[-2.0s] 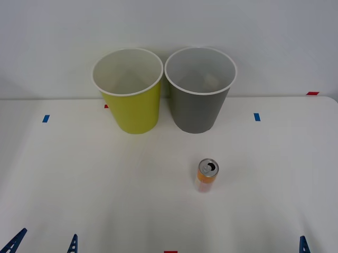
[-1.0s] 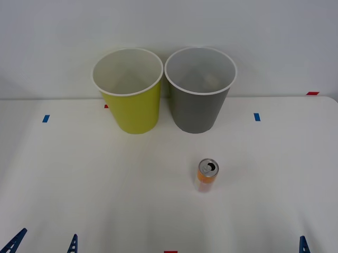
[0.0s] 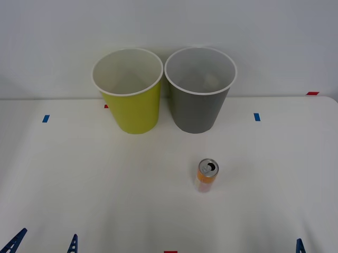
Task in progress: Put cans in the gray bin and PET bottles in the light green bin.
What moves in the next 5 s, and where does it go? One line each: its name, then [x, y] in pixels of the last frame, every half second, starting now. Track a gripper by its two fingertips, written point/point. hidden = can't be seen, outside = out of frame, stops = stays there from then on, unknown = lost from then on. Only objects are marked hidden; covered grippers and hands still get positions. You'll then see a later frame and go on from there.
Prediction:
orange and pink can: [206, 176] [206, 176] [206, 176] [206, 176] [206, 176] [206, 176] [206, 176] [206, 176] [208, 175] [212, 173] [218, 162]
robot's right gripper: [302, 241]/outside [292, 245]/[337, 245] [273, 248]/[316, 236] [238, 222]/[275, 207] [213, 203]/[247, 187] [194, 186]/[227, 170] [185, 171]/[218, 157] [187, 168]/[219, 155] [193, 163]/[210, 156] [205, 159]/[206, 159] [213, 146]/[213, 146]

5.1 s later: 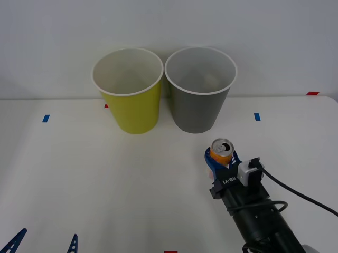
orange and pink can: [219, 160] [215, 143] [213, 125] [208, 102] [212, 77] [214, 48] [217, 33] [211, 23] [203, 37] [194, 87] hidden
robot's right gripper: [214, 145]/[214, 144] [210, 127]/[210, 127] [207, 109]/[208, 109] [202, 84]/[202, 84] [205, 58]/[206, 58] [210, 28]/[211, 28] [213, 14]/[213, 14] [203, 7]/[203, 7] [199, 6]/[201, 6] [187, 6]/[221, 1] [211, 34]/[247, 28]

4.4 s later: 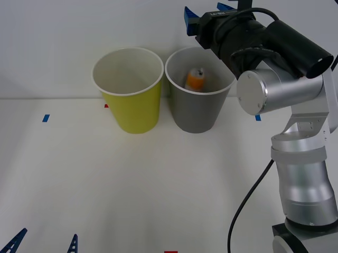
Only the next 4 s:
robot's right gripper: [187, 6]/[216, 2] [206, 28]/[241, 22] [228, 69]/[264, 64] [240, 104]/[275, 101] [245, 128]/[281, 125] [253, 169]/[289, 164] [265, 200]/[302, 195] [272, 219]/[311, 216] [276, 223]/[315, 220]

